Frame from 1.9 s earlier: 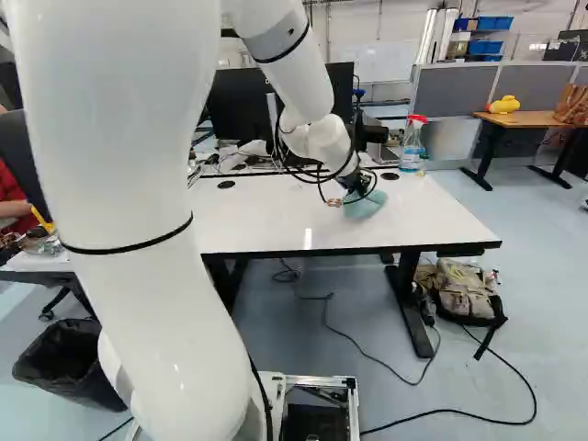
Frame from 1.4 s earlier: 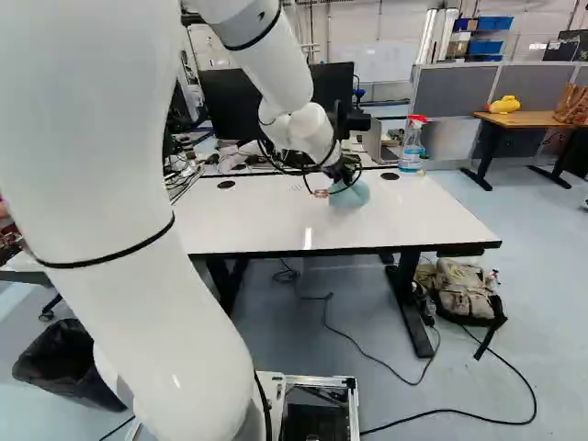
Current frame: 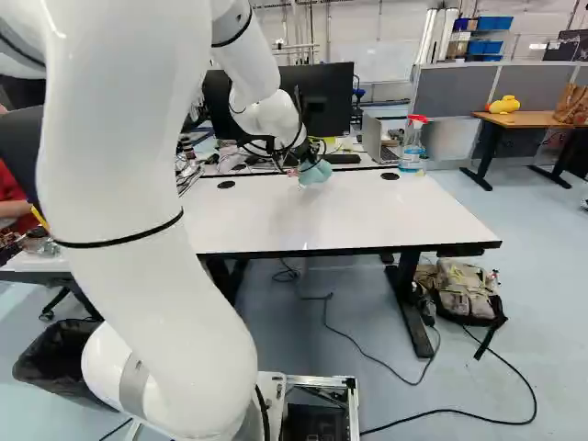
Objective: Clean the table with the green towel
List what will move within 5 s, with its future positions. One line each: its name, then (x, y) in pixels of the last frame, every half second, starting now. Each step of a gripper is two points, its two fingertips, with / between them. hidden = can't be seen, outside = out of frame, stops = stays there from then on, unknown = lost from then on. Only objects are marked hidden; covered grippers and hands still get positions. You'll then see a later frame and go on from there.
green towel: (314, 172) (307, 167) (303, 169) (300, 173) (301, 178) (301, 181) (301, 183) (301, 185) (299, 189) (305, 189) (308, 186)
robot's right gripper: (313, 164)/(317, 165) (305, 160)/(308, 160) (298, 158)/(301, 158) (298, 166)/(302, 166) (299, 174)/(302, 174) (299, 182)/(303, 182) (300, 183)/(303, 183) (299, 186)/(303, 186) (297, 189)/(300, 189) (305, 191)/(309, 191) (310, 185)/(313, 186)

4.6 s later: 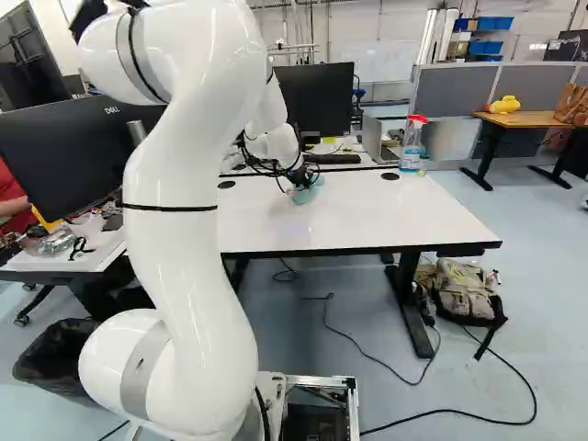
green towel: (307, 189) (308, 185) (309, 181) (302, 181) (293, 185) (288, 189) (291, 191) (300, 188) (306, 185) (308, 185) (311, 187)
robot's right gripper: (307, 190)/(310, 190) (310, 184)/(314, 185) (306, 180)/(309, 180) (295, 182)/(298, 182) (287, 186)/(290, 186) (283, 192)/(286, 192) (290, 194)/(293, 194) (300, 190)/(303, 190) (304, 185)/(307, 185) (303, 183)/(306, 183) (310, 181)/(313, 182)

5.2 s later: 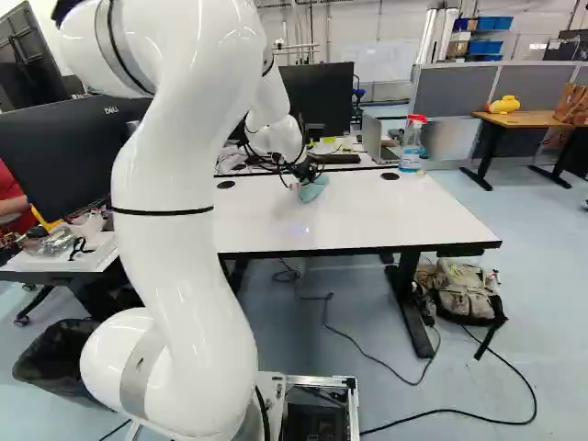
green towel: (312, 187) (315, 193) (318, 199) (318, 199) (318, 198) (314, 193) (308, 187) (300, 183) (298, 187) stops
robot's right gripper: (311, 184)/(315, 184) (314, 189)/(318, 190) (317, 195)/(321, 195) (317, 195)/(321, 195) (317, 195)/(321, 195) (312, 184)/(316, 184) (305, 178)/(309, 178) (295, 176)/(298, 176) (293, 183)/(296, 183) (293, 188)/(296, 188) (293, 191)/(296, 191)

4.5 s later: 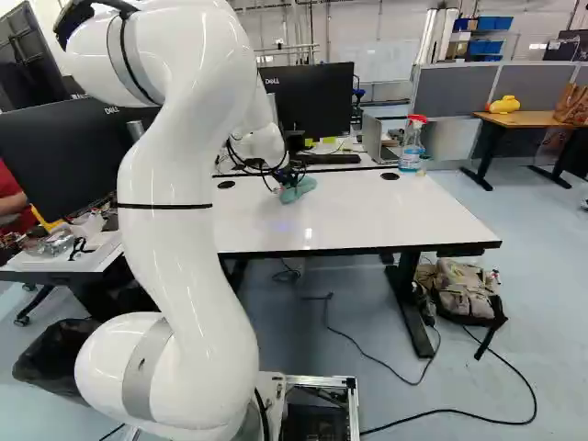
green towel: (297, 189) (296, 189) (300, 190) (305, 192) (311, 192) (314, 188) (311, 185) (300, 185) (293, 188) (295, 191) (300, 194)
robot's right gripper: (293, 188)/(296, 188) (293, 191)/(296, 191) (291, 195)/(294, 195) (299, 197)/(302, 197) (309, 195)/(313, 195) (311, 189)/(315, 189) (305, 186)/(309, 186) (294, 187)/(297, 187) (288, 191)/(291, 191) (295, 195)/(298, 195) (304, 199)/(308, 199)

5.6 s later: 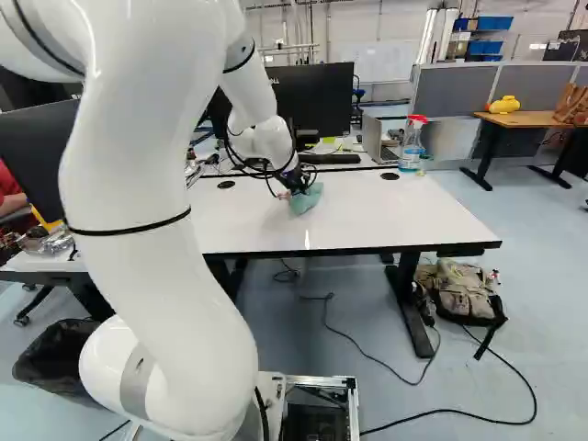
green towel: (305, 198) (307, 205) (310, 208) (311, 209) (311, 209) (311, 208) (312, 205) (323, 194) (337, 186) (351, 182) (364, 181)
robot's right gripper: (303, 196)/(307, 196) (305, 199)/(309, 200) (309, 204)/(313, 204) (309, 204)/(313, 204) (309, 204)/(313, 204) (309, 204)/(313, 204) (310, 199)/(314, 200) (323, 187)/(327, 187) (338, 179)/(342, 179) (352, 175)/(356, 176) (365, 173)/(369, 174)

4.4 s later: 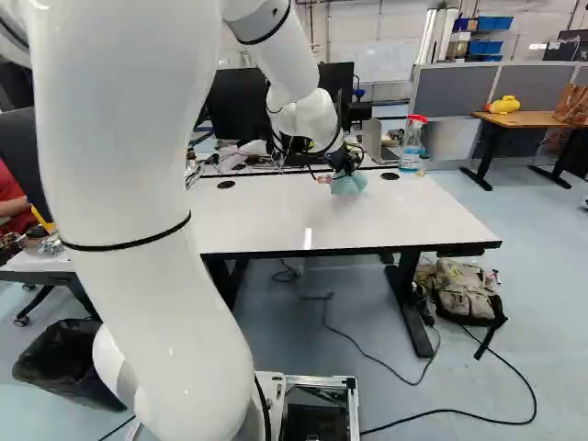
green towel: (348, 183) (362, 181) (375, 179) (387, 179) (384, 193) stops
robot's right gripper: (349, 176)/(353, 177) (363, 173)/(367, 174) (377, 172)/(381, 173) (389, 171)/(394, 172) (384, 169)/(404, 173) (375, 165)/(412, 173) (366, 167)/(403, 174) (352, 169)/(389, 176) (338, 172)/(375, 178) (324, 174)/(361, 179) (309, 176)/(346, 180)

